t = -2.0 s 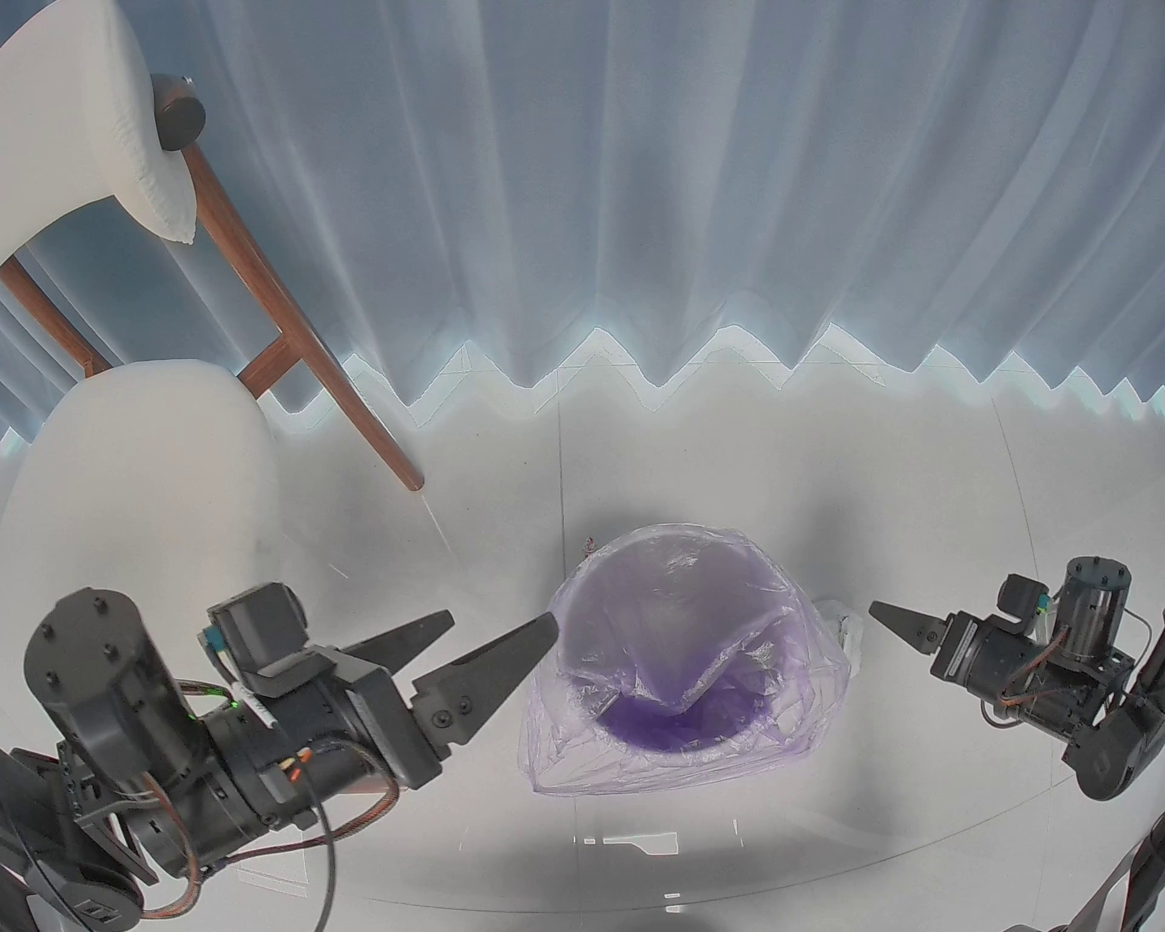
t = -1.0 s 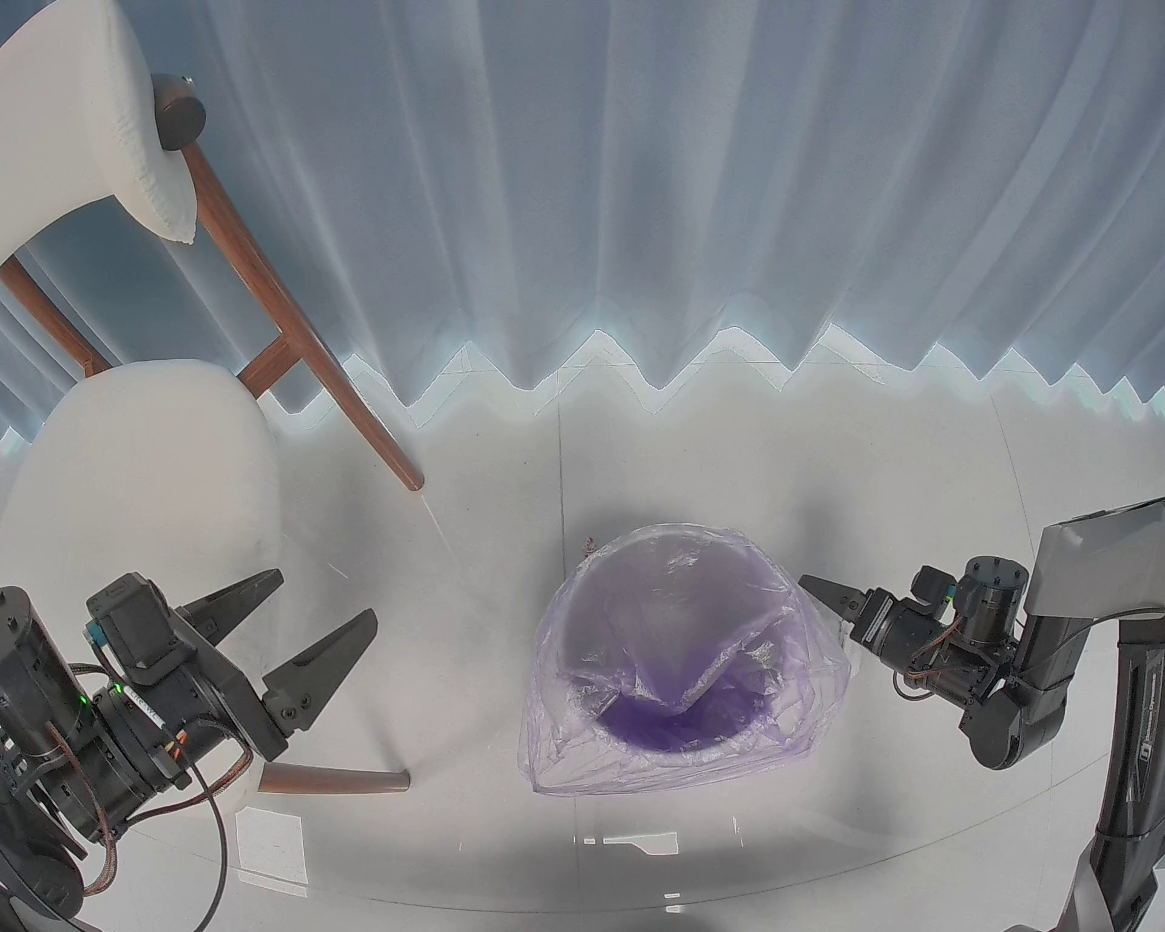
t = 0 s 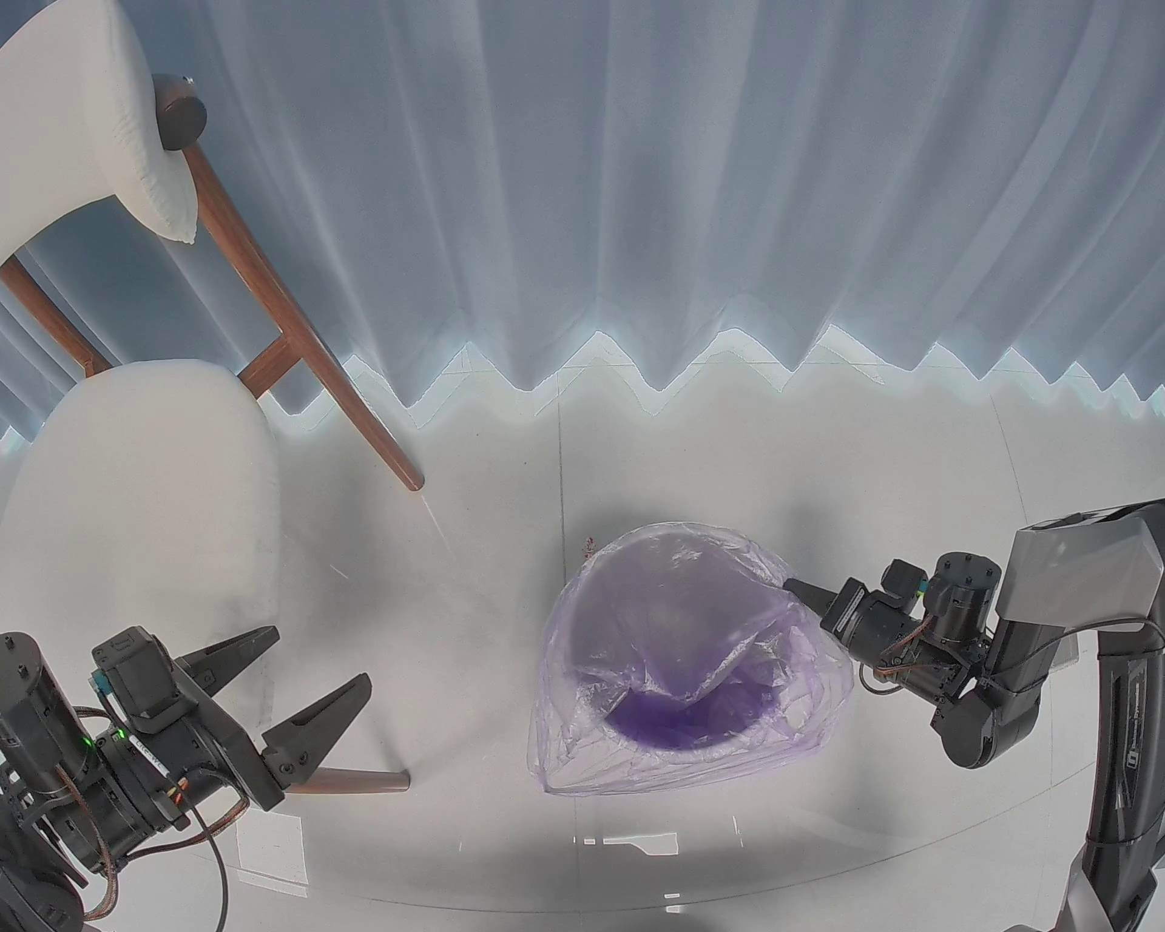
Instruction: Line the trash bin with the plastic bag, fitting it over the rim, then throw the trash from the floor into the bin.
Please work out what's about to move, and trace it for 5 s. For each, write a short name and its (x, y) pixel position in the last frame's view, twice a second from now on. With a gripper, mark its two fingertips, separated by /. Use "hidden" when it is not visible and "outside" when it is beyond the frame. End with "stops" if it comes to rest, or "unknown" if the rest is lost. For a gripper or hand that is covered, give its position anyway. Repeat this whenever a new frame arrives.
robot's left gripper: (277, 636)/(365, 685) (278, 641)/(366, 691) (278, 642)/(366, 692) (277, 641)/(364, 691) (275, 639)/(363, 690) (276, 641)/(364, 692) (281, 654)/(369, 708) (293, 663)/(346, 673) (412, 587)/(469, 563) (504, 594)/(578, 578) (533, 573)/(602, 541)
robot's right gripper: (788, 597)/(790, 599) (786, 592)/(788, 594) (788, 576)/(790, 579) (782, 572)/(784, 574) (782, 586)/(784, 588) (777, 606)/(779, 608) (763, 593)/(796, 620) (827, 607)/(860, 646) (910, 604)/(936, 649) (941, 582)/(966, 629) (944, 579)/(971, 624)

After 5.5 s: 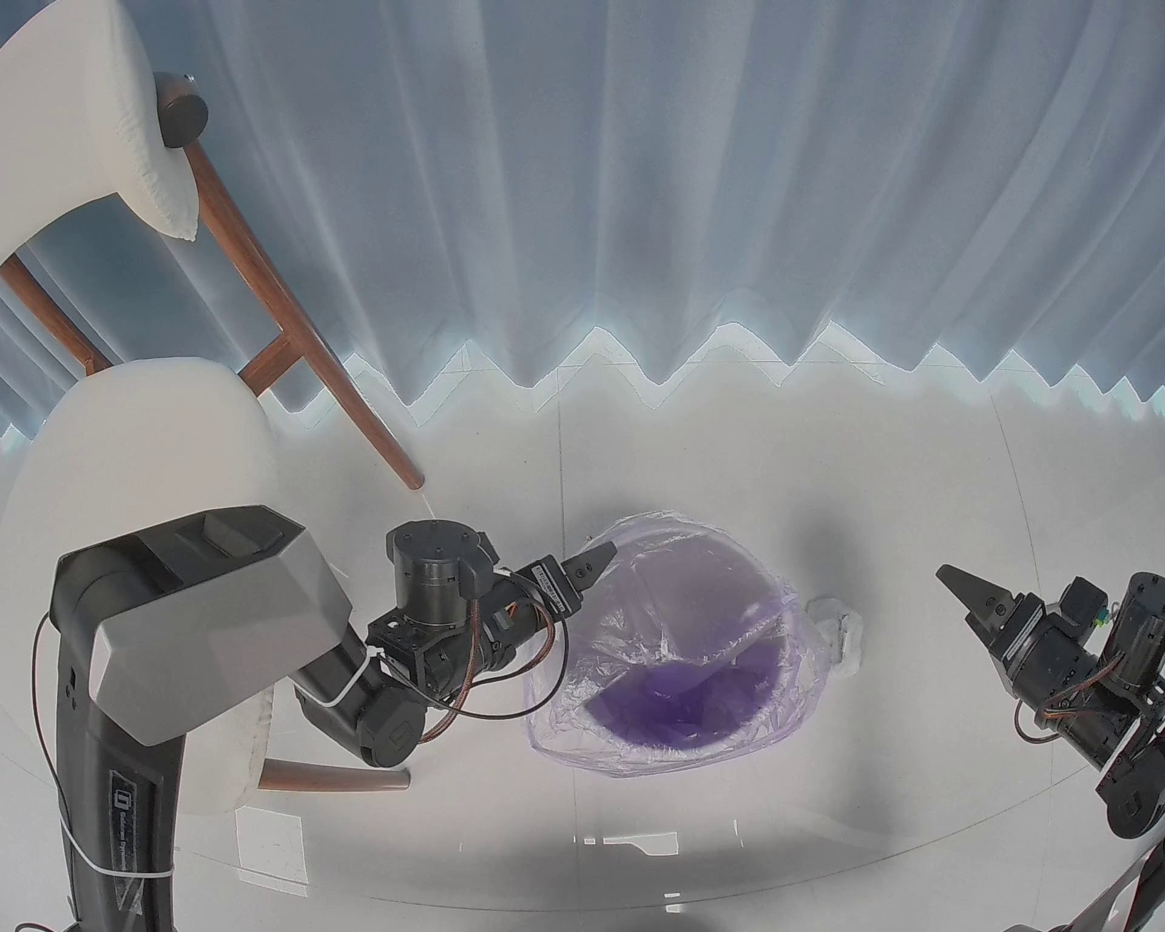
purple plastic bag: (675, 652) (675, 650) (676, 650) (679, 650) (682, 648) (683, 647) (683, 652) (683, 652) (684, 638) (681, 605) (679, 571)
round trash bin: (673, 643) (675, 644) (678, 646) (680, 646) (681, 646) (681, 646) (681, 646) (683, 646) (684, 639) (679, 602) (674, 565)
crumpled white paper: (834, 637) (834, 637) (834, 637) (834, 637) (834, 637) (834, 637) (834, 637) (834, 637) (833, 632) (831, 604) (829, 577)
robot's left gripper: (543, 585)/(609, 552) (568, 575)/(571, 574) (559, 586)/(563, 584) (564, 601)/(568, 599) (532, 580)/(535, 578) (533, 589)/(536, 587) (535, 610)/(538, 608) (544, 623)/(547, 621) (498, 631)/(567, 595) (476, 642)/(557, 604) (490, 635)/(580, 624)
robot's right gripper: (939, 581)/(966, 626) (939, 581)/(966, 626) (939, 580)/(966, 626) (939, 581)/(965, 626) (935, 584)/(962, 629) (929, 588)/(956, 632) (929, 589)/(957, 632) (931, 588)/(960, 631) (929, 595)/(963, 635) (907, 605)/(944, 637) (866, 631)/(911, 649)

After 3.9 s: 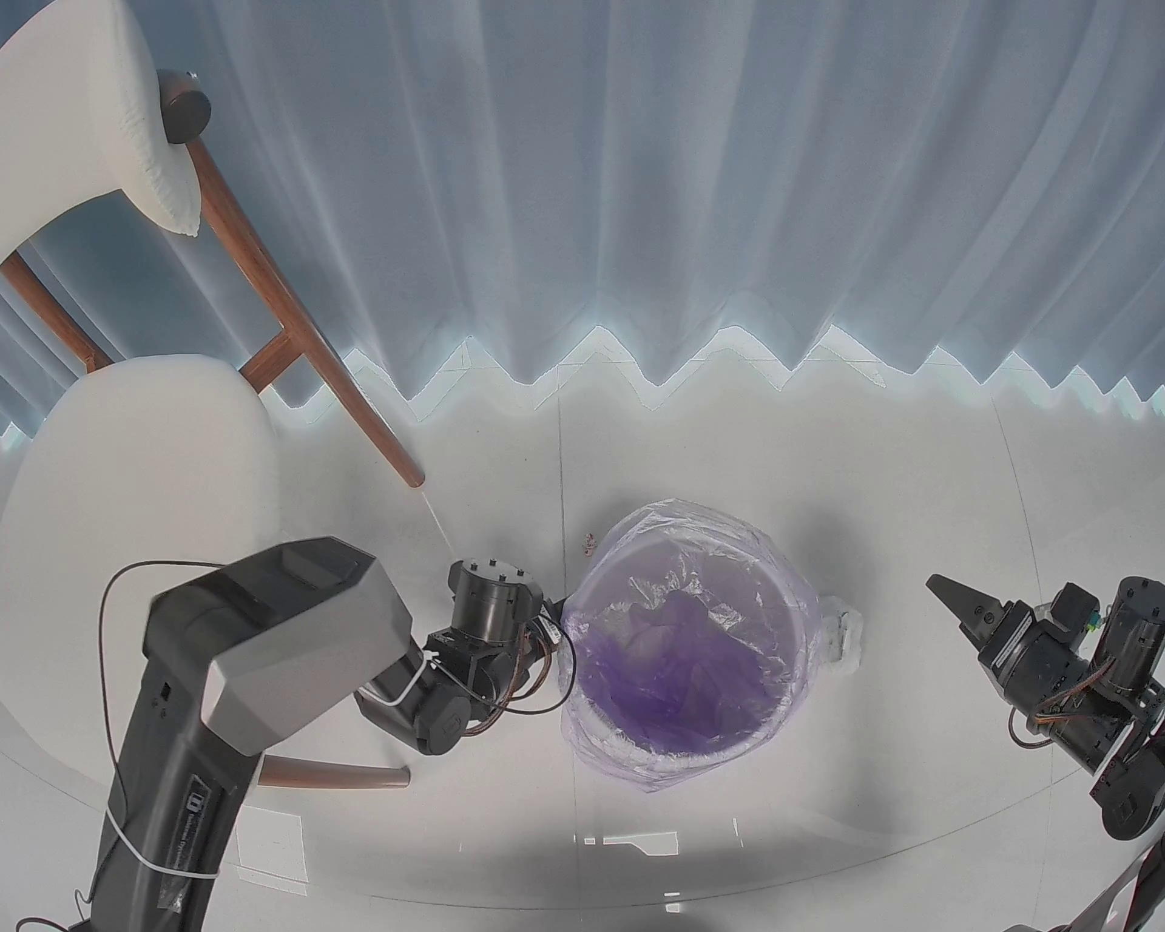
purple plastic bag: (684, 644) (682, 611) (679, 578) (677, 551) (676, 546) stops
round trash bin: (684, 646) (680, 609) (675, 572) (672, 542) stops
crumpled white paper: (834, 637) (832, 610) (830, 583) (828, 560) stops
robot's left gripper: (506, 636)/(573, 602) (475, 638)/(554, 600) (492, 650)/(580, 631) (433, 518)/(531, 504) (264, 471)/(360, 486) (212, 469)/(305, 474) (197, 495)/(288, 502) (174, 519)/(261, 527) (150, 523)/(235, 531) (274, 641)/(355, 689) (480, 717)/(566, 753)
robot's right gripper: (930, 590)/(960, 633) (912, 602)/(948, 635) (874, 634)/(919, 654) (826, 615)/(871, 629) (799, 578)/(845, 602) (786, 585)/(832, 608) (775, 598)/(822, 620) (758, 606)/(809, 629) (753, 610)/(808, 634) (766, 656)/(821, 678) (843, 632)/(890, 658)

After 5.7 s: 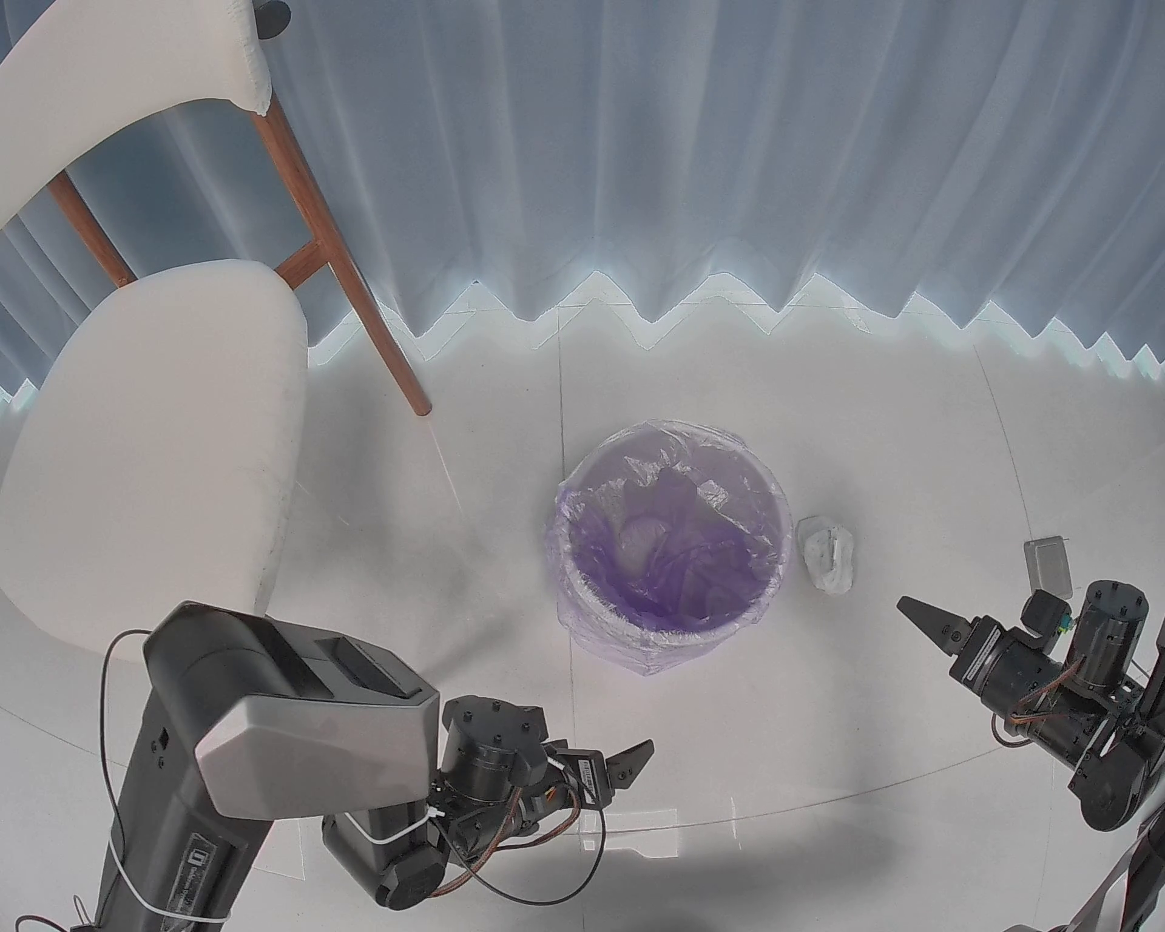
purple plastic bag: (670, 542) (670, 542) (670, 542) (671, 539) (672, 525) (673, 509) stops
round trash bin: (670, 535) (670, 535) (670, 535) (671, 534) (674, 520) (675, 502) stops
robot's left gripper: (565, 744)/(646, 746) (587, 707)/(659, 687) (581, 676)/(649, 652) (583, 691)/(652, 666) (581, 650)/(653, 621) (550, 664)/(622, 637) (541, 685)/(618, 655) (512, 684)/(600, 648) (410, 665)/(501, 614) (348, 654)/(432, 600) (297, 667)/(374, 612)
robot's right gripper: (901, 613)/(940, 643) (901, 613)/(940, 643) (899, 612)/(938, 642) (899, 609)/(940, 640) (903, 609)/(944, 641) (884, 644)/(932, 667) (794, 640)/(850, 652) (741, 627)/(799, 640) (742, 588)/(796, 605) (741, 578)/(796, 593) (736, 578)/(791, 592)

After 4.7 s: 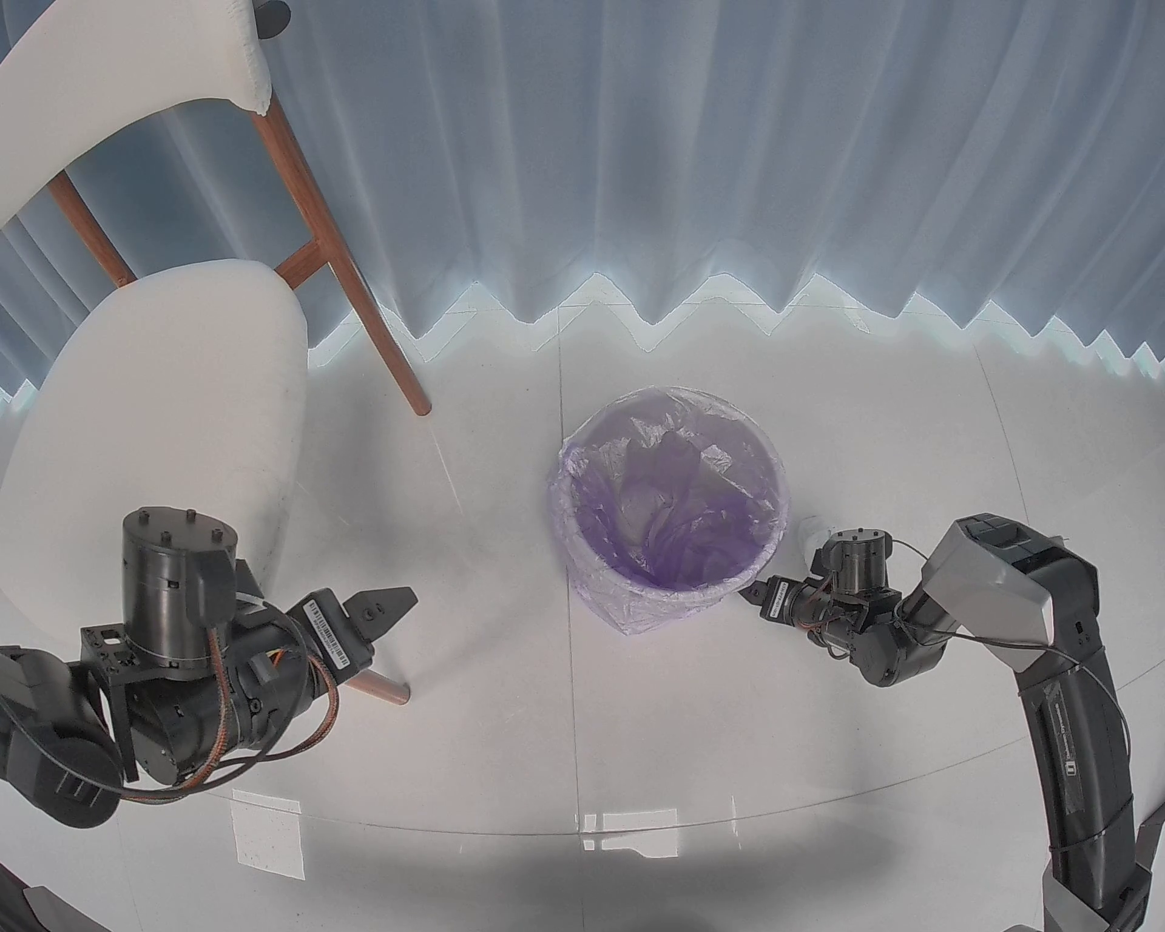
purple plastic bag: (668, 508) (668, 508) (668, 508) (668, 508) (668, 508) (670, 544) (671, 568) stops
round trash bin: (670, 499) (672, 499) (672, 499) (672, 499) (672, 499) (673, 538) (675, 564) stops
crumpled white paper: (826, 553) (826, 553) (826, 553) (826, 553) (826, 553) (831, 582) (832, 601) (832, 604) (832, 604) (832, 604) (910, 584)
robot's left gripper: (330, 657)/(411, 603) (287, 663)/(363, 610) (284, 669)/(361, 623) (284, 682)/(365, 647) (277, 674)/(353, 638) (272, 667)/(343, 653) (274, 687)/(347, 687) (253, 699)/(324, 699) (236, 689)/(305, 685) stops
robot's right gripper: (736, 586)/(790, 599) (742, 573)/(797, 589) (778, 626)/(835, 641) (800, 652)/(851, 669) (752, 612)/(801, 647) (807, 545)/(865, 563) (863, 627)/(922, 628) (827, 626)/(886, 623) (807, 606)/(865, 605) (820, 607)/(848, 606) (899, 581)/(907, 582)

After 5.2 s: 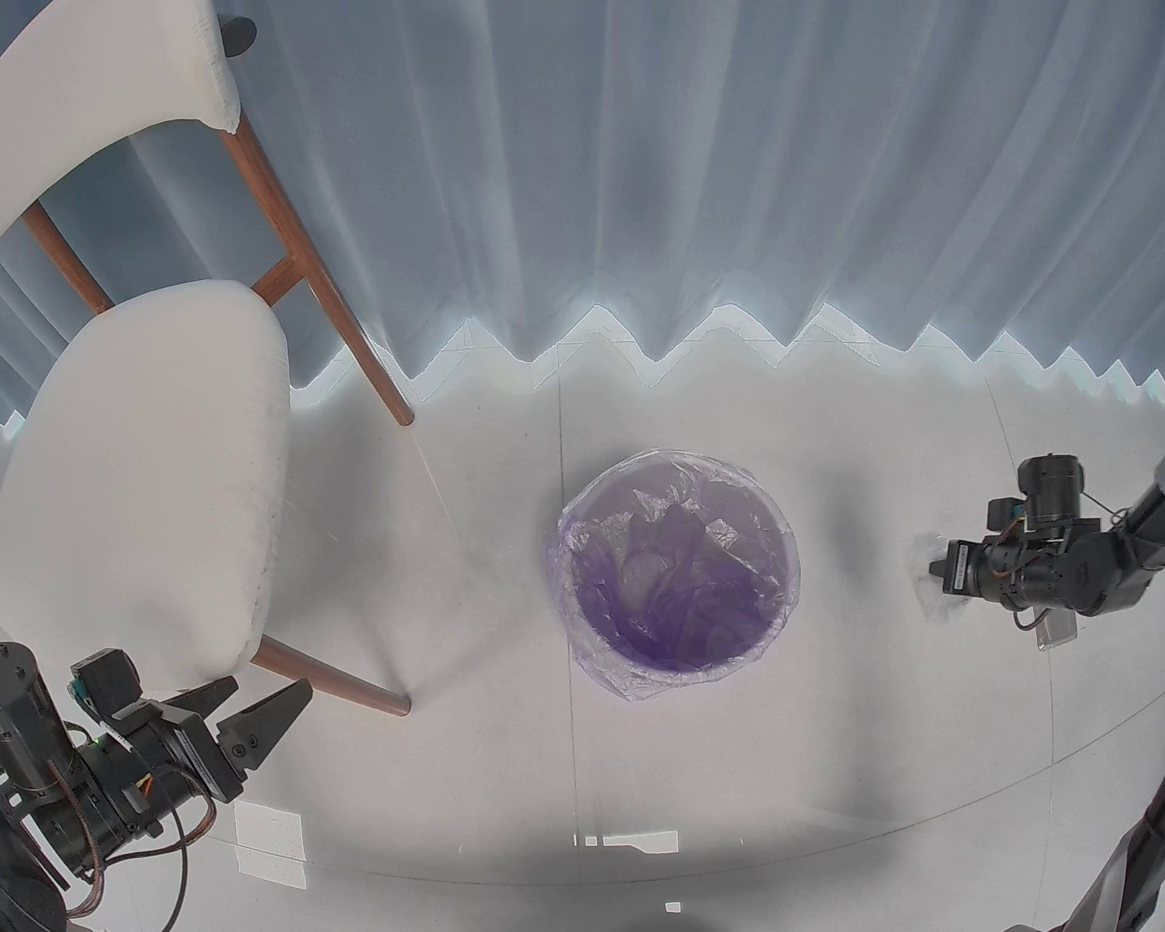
crumpled white paper: (941, 575) (921, 608) (819, 601) (735, 594) (679, 588) (677, 606) stops
robot's left gripper: (234, 681)/(305, 687) (242, 678)/(319, 719) (134, 744)/(215, 802) (64, 782)/(148, 826) (60, 784)/(139, 820) (96, 797)/(182, 861) (75, 793)/(161, 841) stops
robot's right gripper: (933, 573)/(940, 574) (906, 609)/(913, 607) (813, 608)/(820, 602) (703, 593)/(712, 588) (672, 592)/(680, 586) (652, 607)/(719, 562) (681, 576)/(751, 532) (873, 519)/(941, 477) (1049, 631)/(1102, 572) (1072, 794)/(1133, 742) (1077, 807)/(1138, 746)

